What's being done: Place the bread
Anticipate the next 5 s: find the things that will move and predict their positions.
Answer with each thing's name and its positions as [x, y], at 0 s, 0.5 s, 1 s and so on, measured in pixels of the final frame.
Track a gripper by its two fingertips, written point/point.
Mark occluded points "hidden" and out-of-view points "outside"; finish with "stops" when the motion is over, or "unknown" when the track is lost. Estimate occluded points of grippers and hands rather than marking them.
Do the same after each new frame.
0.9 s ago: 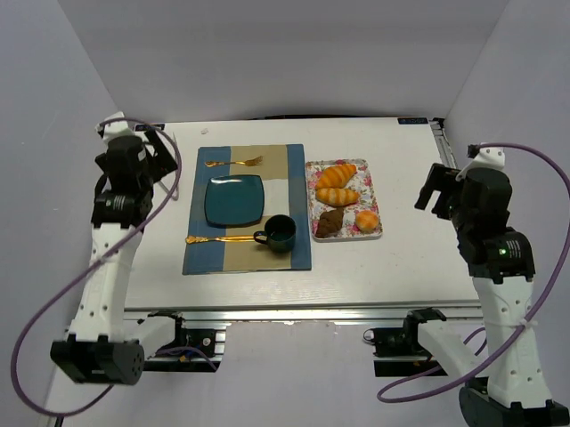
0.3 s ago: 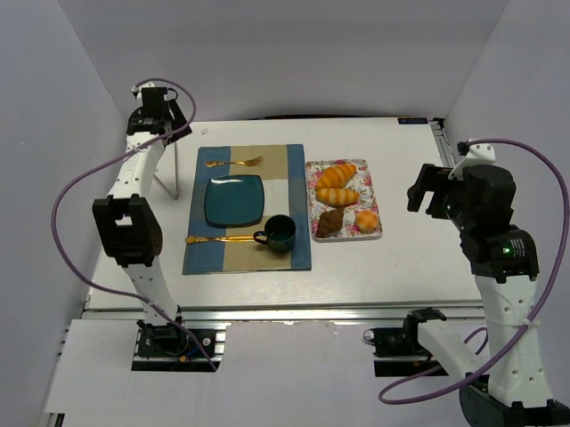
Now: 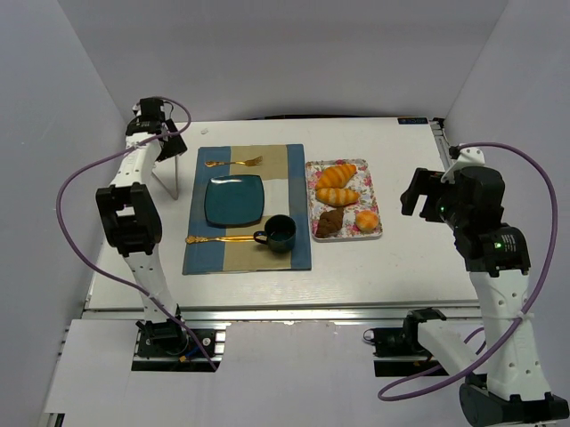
metal tongs: [164, 167] [164, 167] [164, 167] [164, 167] [165, 167] [155, 146] [224, 144] [294, 184] [313, 208] [315, 216] [318, 219]
robot's left gripper: [156, 165]/[179, 154] [154, 169]/[176, 159] [158, 181]/[180, 172] [160, 184]/[181, 177] [163, 181]/[178, 175] [155, 169]/[168, 164] [211, 143]/[226, 139] [297, 197]/[313, 200] [304, 224]/[319, 230] [302, 228]/[319, 234] [304, 235]/[317, 240]
robot's right gripper: [403, 196]/[437, 199] [401, 195]/[435, 199] [399, 200]/[431, 203] [398, 200]/[431, 204] [399, 201]/[432, 206] [395, 203]/[427, 207] [393, 200]/[424, 204] [415, 195]/[447, 206] [419, 199]/[452, 212] [419, 203]/[451, 217] [419, 204]/[451, 217]

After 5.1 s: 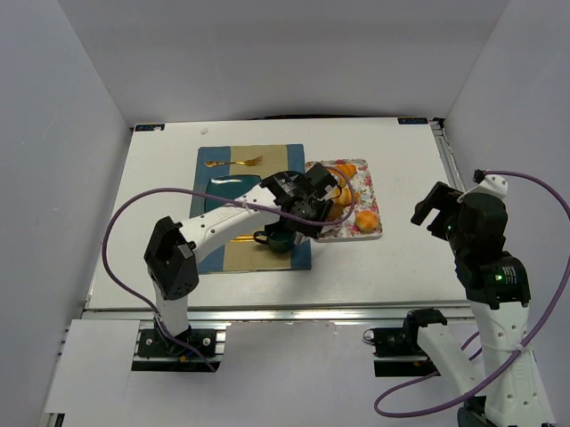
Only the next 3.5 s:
metal tongs: [319, 219] [290, 178] [230, 188] [228, 197] [212, 176] [149, 156] [158, 175] [158, 179]
brown chocolate croissant: [330, 214] [299, 159] [229, 177] hidden [226, 199] stops
robot's left gripper: [305, 232]/[318, 237] [275, 192]/[289, 193] [225, 208]/[239, 205] [222, 217]/[241, 213] [217, 191]/[232, 186] [146, 180]/[157, 173] [156, 195]/[167, 189] [147, 198]/[170, 187]
robot's right gripper: [419, 205]/[451, 217] [412, 205]/[445, 217] [409, 205]/[440, 216] [408, 205]/[440, 216] [406, 206]/[438, 216] [401, 205]/[432, 215] stops

